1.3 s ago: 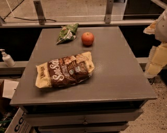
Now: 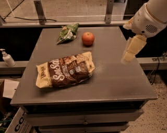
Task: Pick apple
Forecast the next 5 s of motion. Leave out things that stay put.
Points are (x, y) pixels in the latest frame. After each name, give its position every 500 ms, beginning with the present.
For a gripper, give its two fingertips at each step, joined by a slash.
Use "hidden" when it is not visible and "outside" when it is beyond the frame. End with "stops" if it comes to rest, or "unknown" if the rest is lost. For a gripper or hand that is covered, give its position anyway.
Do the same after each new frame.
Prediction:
red apple: (88, 39) (88, 39) (88, 39) (88, 39) (88, 39) (88, 39) (88, 39) (88, 39) (88, 39) (89, 38) (90, 36)
robot gripper: (125, 62)/(124, 26) (118, 59)/(119, 25) (111, 55)/(114, 24) (104, 52)/(109, 23) (97, 49)/(104, 24) (92, 47)/(100, 27) (87, 46)/(96, 28) (87, 46)/(95, 30) (86, 46)/(92, 33) (87, 43)/(91, 34) (89, 42)/(93, 33)

